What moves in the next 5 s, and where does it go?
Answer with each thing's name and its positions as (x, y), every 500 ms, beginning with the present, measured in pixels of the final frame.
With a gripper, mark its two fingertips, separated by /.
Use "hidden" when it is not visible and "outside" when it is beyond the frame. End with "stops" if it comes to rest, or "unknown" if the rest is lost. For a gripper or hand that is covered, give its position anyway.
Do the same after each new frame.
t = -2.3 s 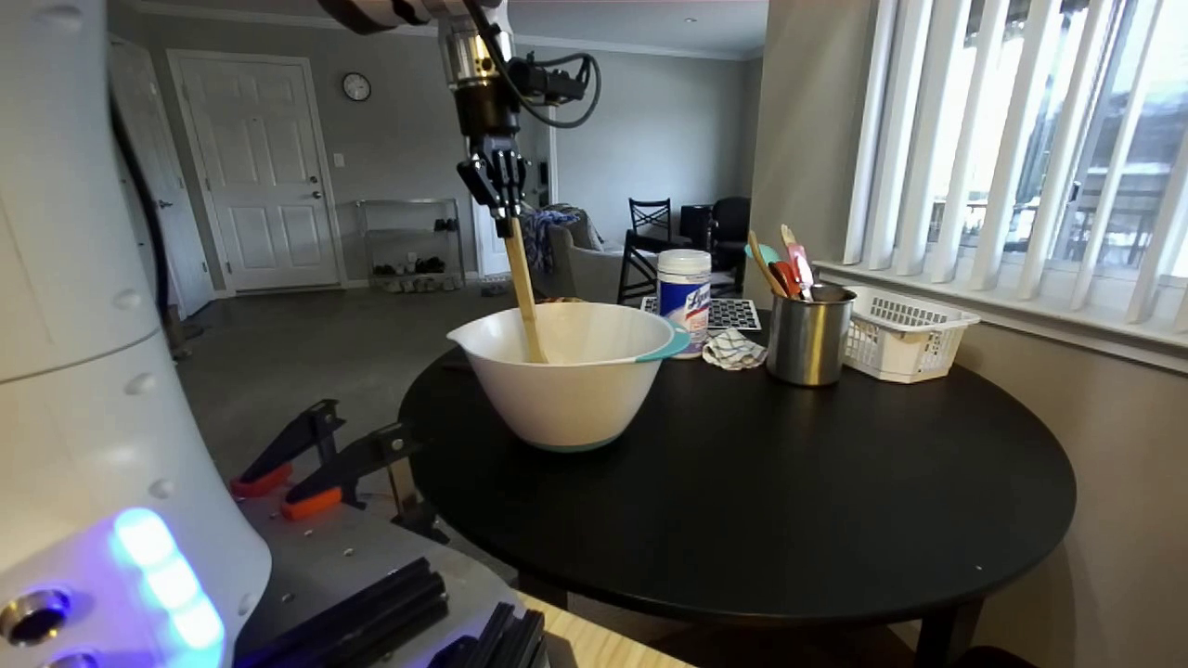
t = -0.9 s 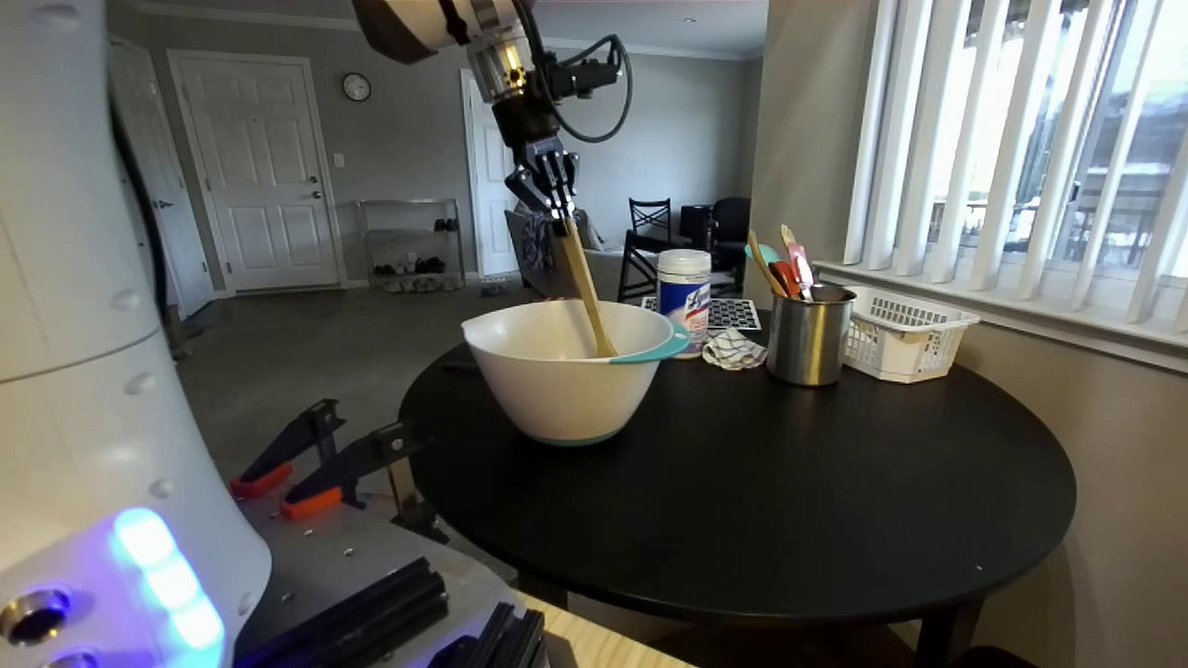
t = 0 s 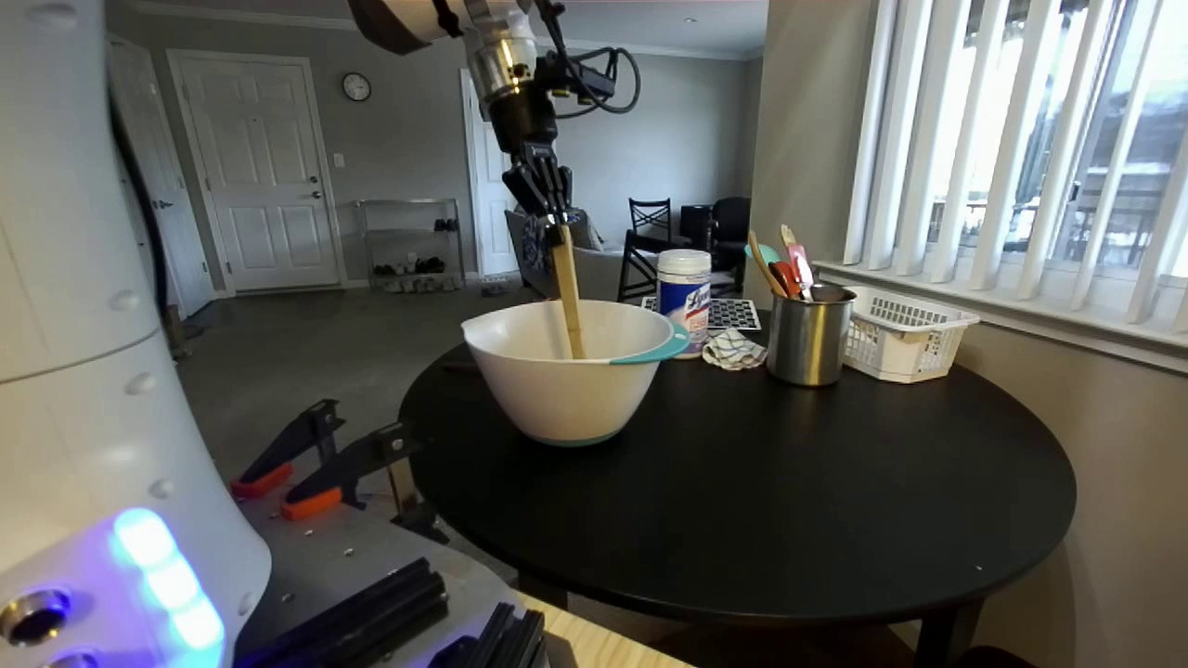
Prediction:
wooden spoon: (570, 310) (539, 310) (546, 304) (556, 298) (569, 291) (586, 292) (584, 304) (569, 309) (550, 309) (530, 310) (520, 302)
gripper: (564, 244)/(560, 245) (531, 244)/(528, 244) (503, 234)/(500, 235) (518, 217)/(513, 219) (543, 212)/(539, 215) (565, 223)/(561, 226) (560, 244)/(556, 247) (553, 248)/(549, 250) (525, 247)/(521, 249) (506, 242)/(502, 243) (498, 234)/(492, 235)

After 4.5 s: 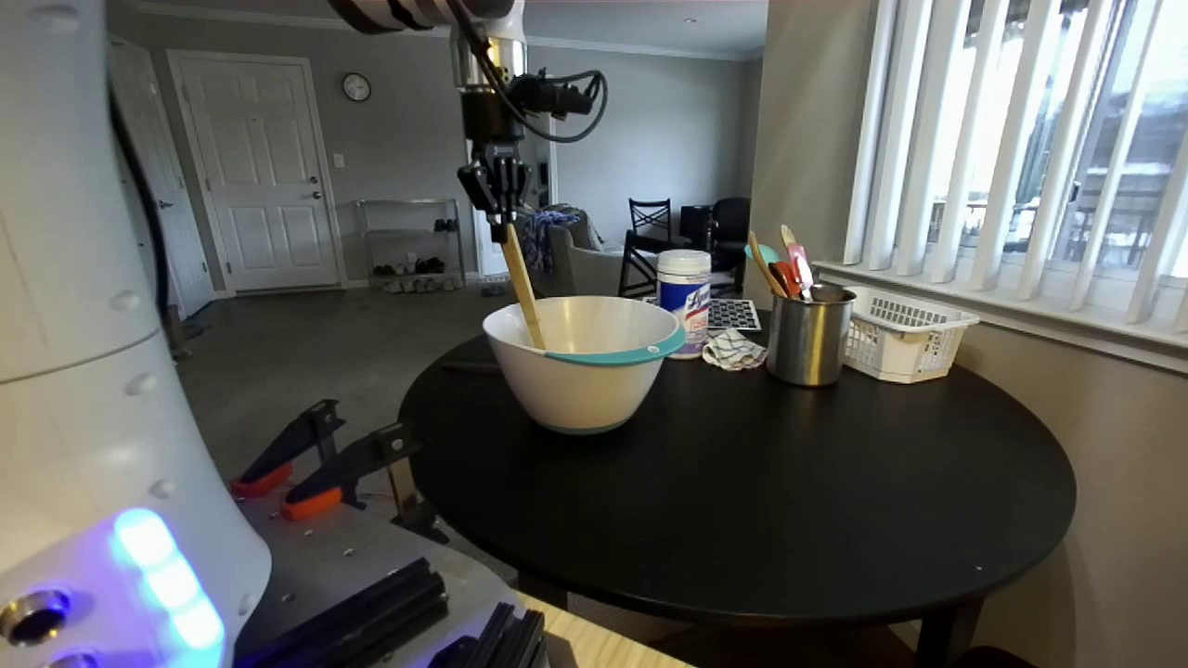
wooden spoon: (529, 310) (520, 302) (522, 303) (528, 306) (535, 306) (554, 303) (582, 301) (598, 303) (590, 310) (563, 310) (554, 307)
gripper: (505, 241)/(501, 242) (497, 234)/(492, 235) (506, 234)/(499, 235) (512, 237)/(506, 237) (518, 237)/(512, 238) (539, 230)/(533, 231) (560, 233)/(554, 234) (584, 236)/(578, 238) (566, 242)/(560, 244) (537, 246)/(531, 247) (529, 236)/(523, 236)

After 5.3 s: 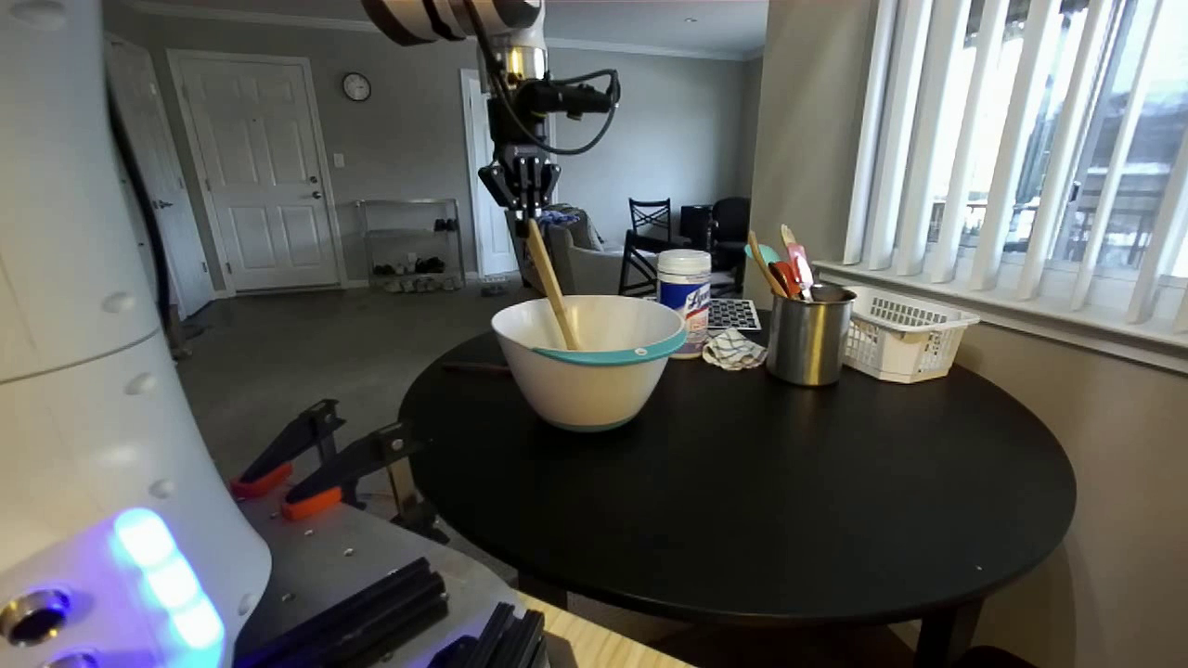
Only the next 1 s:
wooden spoon: (559, 306) (545, 339) (547, 341)
gripper: (530, 236)/(524, 237) (512, 233)/(499, 236) (515, 225)/(487, 230)

